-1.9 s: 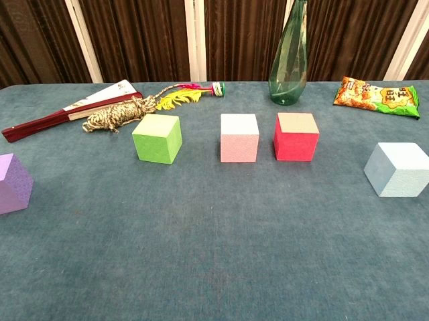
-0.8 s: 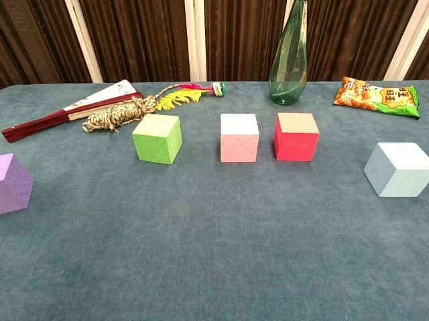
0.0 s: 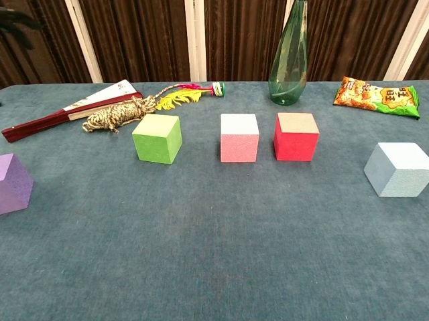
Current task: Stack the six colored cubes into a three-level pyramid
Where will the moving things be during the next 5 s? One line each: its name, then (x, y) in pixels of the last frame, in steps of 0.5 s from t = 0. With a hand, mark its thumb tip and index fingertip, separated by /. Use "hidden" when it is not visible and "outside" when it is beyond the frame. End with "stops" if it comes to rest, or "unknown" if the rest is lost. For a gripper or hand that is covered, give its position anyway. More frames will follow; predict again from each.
green cube: (158, 138) (158, 138) (158, 138) (156, 139) (160, 137) (176, 136) (185, 133) (195, 135) (200, 139) stops
left robot hand: (1, 104)/(39, 27) (85, 112)/(125, 56) (122, 133)/(158, 83) (140, 143)/(173, 96) (157, 146)/(184, 102) (175, 144)/(193, 100) (186, 140)/(200, 97) (197, 142)/(210, 100) (204, 146)/(217, 104) stops

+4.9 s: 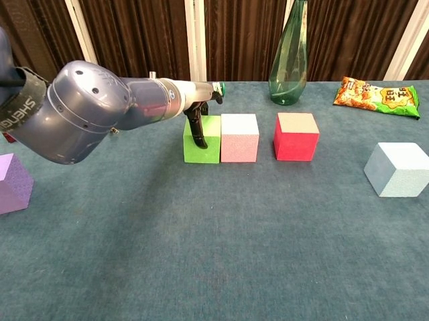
green cube: (202, 138) (201, 138) (200, 138) (200, 138) (200, 138) (203, 138) (211, 138) (215, 138) stops
pink cube: (239, 138) (239, 138) (239, 138) (239, 138) (239, 138) (241, 137) (247, 137) (252, 137) stops
left robot hand: (206, 148)/(221, 103) (197, 151)/(214, 105) (177, 144)/(195, 96) (165, 130)/(182, 88) (171, 130)/(187, 93) (181, 137)/(197, 100) (190, 139)/(207, 103) (184, 140)/(200, 102) (146, 125)/(161, 79) outside outside

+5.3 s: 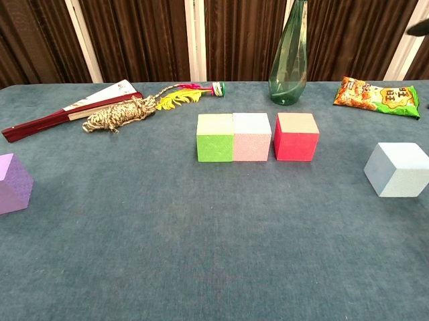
red cube: (296, 136) (296, 136) (296, 136) (296, 136) (296, 136) (296, 136) (296, 136) (292, 136) (289, 137) stops
right robot hand: (428, 107)/(408, 32) (352, 127)/(328, 71) (337, 144)/(314, 96) (351, 156)/(325, 112) (355, 167)/(327, 126) (350, 172)/(322, 132) (345, 176)/(318, 135) (340, 178)/(313, 137) (337, 180)/(308, 139) stops

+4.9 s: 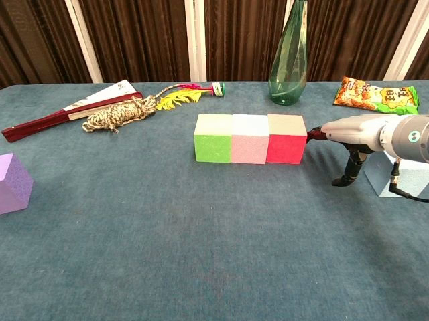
right robot hand: (333, 183)/(305, 142) (339, 167)/(310, 121) (317, 148)/(294, 102) (304, 146)/(282, 104) (294, 146)/(274, 107) (291, 148)/(272, 110) (290, 149)/(271, 111) (290, 150)/(271, 113) (291, 152)/(273, 114) (290, 153)/(271, 115) (295, 152)/(276, 112)

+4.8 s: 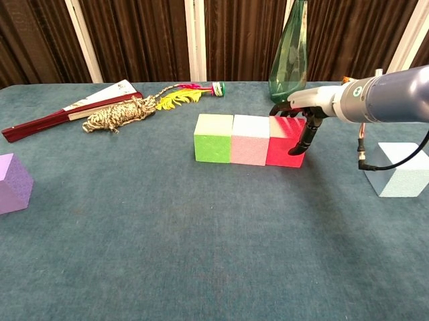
green cube: (213, 138) (213, 138) (213, 138) (213, 138) (213, 138) (213, 138) (210, 138) (205, 138) (197, 138) (190, 138) (186, 138)
pink cube: (250, 140) (250, 140) (250, 140) (250, 140) (250, 140) (250, 140) (247, 139) (242, 138) (233, 138) (226, 138) (223, 138)
red cube: (287, 141) (287, 141) (287, 141) (287, 141) (287, 141) (287, 141) (283, 140) (278, 139) (269, 138) (262, 138) (259, 137)
right robot hand: (289, 153)/(270, 115) (303, 149)/(284, 108) (317, 148)/(297, 104) (334, 154)/(310, 109) (342, 169)/(316, 124) (340, 179)/(314, 135) (328, 179)/(307, 136) (318, 180)/(300, 136) (309, 178)/(292, 136) (301, 177)/(285, 136) (300, 175)/(281, 134)

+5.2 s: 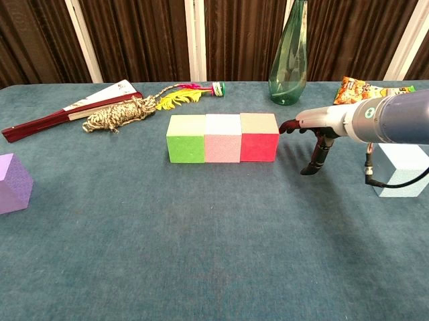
light blue cube: (398, 169) (398, 169) (398, 169) (398, 169) (398, 169) (398, 169) (398, 169) (398, 169) (396, 168) (379, 153) (347, 112)
right robot hand: (302, 173)/(280, 132) (301, 152)/(280, 109) (323, 145)/(301, 98) (307, 137)/(284, 93) (292, 137)/(271, 97) (319, 136)/(296, 93) (389, 143)/(359, 93) (417, 171)/(385, 120) (413, 179)/(387, 134) (391, 164)/(376, 126) (359, 122)/(347, 82)

